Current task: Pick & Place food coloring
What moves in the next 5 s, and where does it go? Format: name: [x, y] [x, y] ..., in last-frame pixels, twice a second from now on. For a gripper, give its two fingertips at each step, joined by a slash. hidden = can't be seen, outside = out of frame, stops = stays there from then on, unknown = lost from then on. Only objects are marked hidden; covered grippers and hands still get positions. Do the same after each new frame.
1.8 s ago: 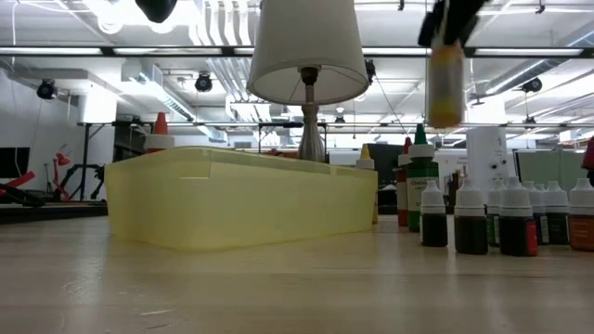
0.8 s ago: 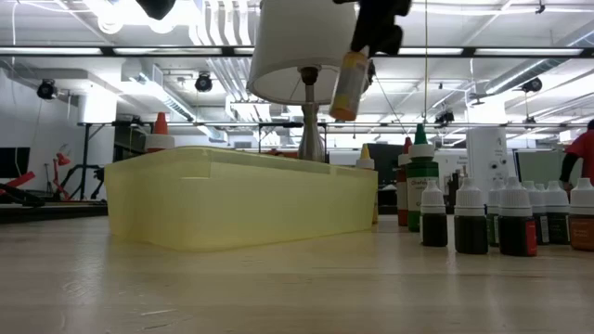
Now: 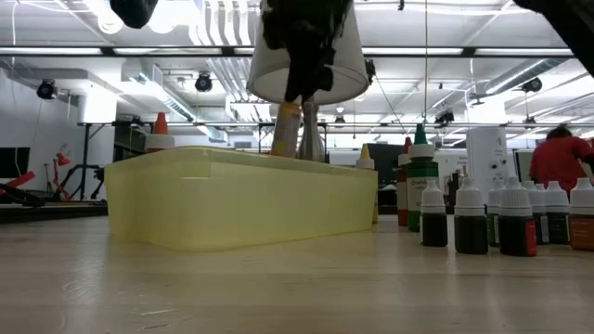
yellow food coloring bottle: [286, 131] [281, 173] [284, 183] stops
robot's right gripper: [289, 103]/[291, 109] [285, 142]/[288, 145] [283, 159]/[285, 162] [283, 160]/[286, 163] [285, 163]/[287, 166] [282, 157]/[287, 162] [302, 111]/[305, 119] [355, 87]/[355, 97] [393, 71]/[389, 84] [417, 88]/[407, 101] [425, 117]/[406, 131]

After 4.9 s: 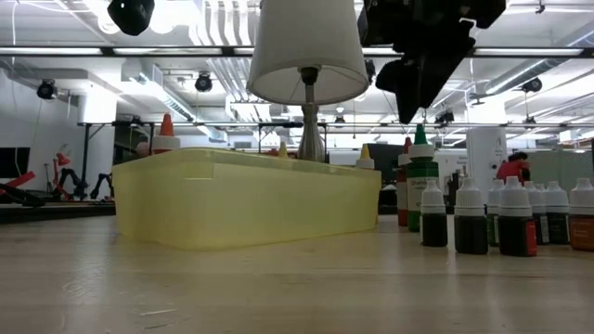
green food coloring bottle: [422, 182] [422, 182] [422, 182] [422, 182] [422, 182] [422, 182] [422, 182] [395, 141] [362, 124] [326, 122] [289, 119]
robot's right gripper: [423, 110]/[406, 124] [432, 137]/[410, 148] [428, 138]/[410, 147] [426, 128]/[407, 139] [425, 140]/[405, 149] [425, 154]/[407, 161] [422, 156]/[414, 160] [413, 131]/[406, 136] [350, 57]/[348, 66] [310, 68]/[309, 76] [283, 89]/[285, 96]

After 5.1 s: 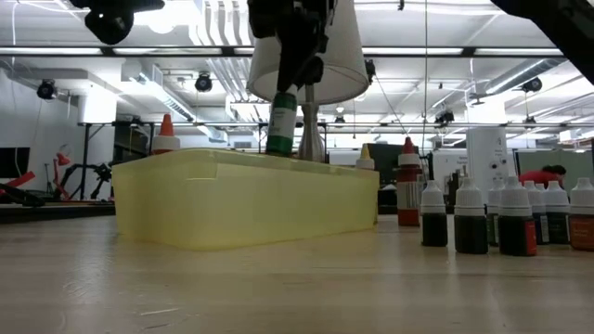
green food coloring bottle: [282, 119] [270, 118] [261, 137] [262, 153] [261, 162] [264, 172] [266, 179] [266, 182] stops
robot's right gripper: [282, 92]/[284, 99] [271, 96]/[273, 103] [260, 110]/[264, 116] [260, 124]/[264, 129] [259, 131]/[263, 136] [268, 144]/[268, 147] [270, 147]/[266, 149] [266, 148]/[263, 149] [273, 162]/[270, 163] [274, 162]/[269, 163] [268, 155]/[263, 156]

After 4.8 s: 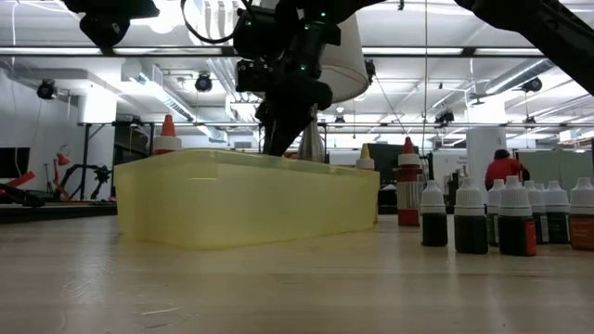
robot's left gripper: [153, 4]/[153, 4] [153, 4]/[153, 4] [153, 4]/[153, 4] [154, 4]/[154, 4] [154, 5]/[154, 5] [159, 12]/[159, 12] [164, 21]/[164, 21] [172, 14]/[172, 14] stops
robot's right gripper: [272, 161]/[266, 162] [260, 142]/[256, 144] [281, 96]/[279, 104] [321, 64]/[318, 76] [355, 66]/[354, 78] [433, 105]/[432, 115] [445, 126]/[444, 133] [438, 167]/[435, 171] [438, 201]/[434, 200] [420, 209]/[415, 207] [412, 218]/[409, 216]

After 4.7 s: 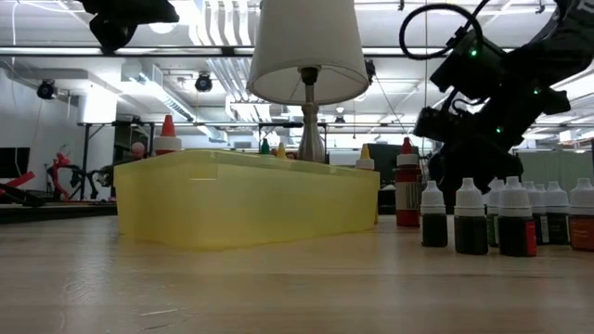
red food coloring bottle: [408, 185] [405, 185] [405, 185] [405, 185] [405, 185] [402, 178] [397, 134] [378, 49] [354, 32] [330, 14] [311, 0]
robot's left gripper: [173, 10]/[173, 10] [173, 10]/[173, 9] [174, 6]/[174, 6] [174, 5]/[174, 5] [175, 8]/[175, 8] outside outside outside outside outside outside
robot's right gripper: [422, 221]/[417, 217] [405, 213]/[405, 211] [399, 205]/[401, 206] [399, 193]/[401, 198] [400, 194]/[400, 196] [394, 186]/[394, 188] [397, 139]/[396, 142] [368, 40]/[368, 48] [332, 8]/[332, 18] outside/[308, 2] outside

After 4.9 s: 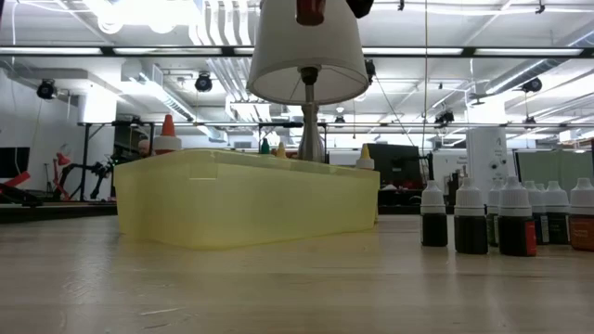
red food coloring bottle: [311, 0] [311, 0] [312, 0] [312, 0] [314, 0] [315, 0] [315, 0] [312, 1] [293, 13] [273, 44] [260, 72]
robot's left gripper: outside outside outside outside outside outside outside outside outside [276, 25]/[279, 18] [266, 51]/[269, 45]
robot's right gripper: outside outside outside outside outside outside outside outside outside outside/[393, 12] outside/[395, 16]

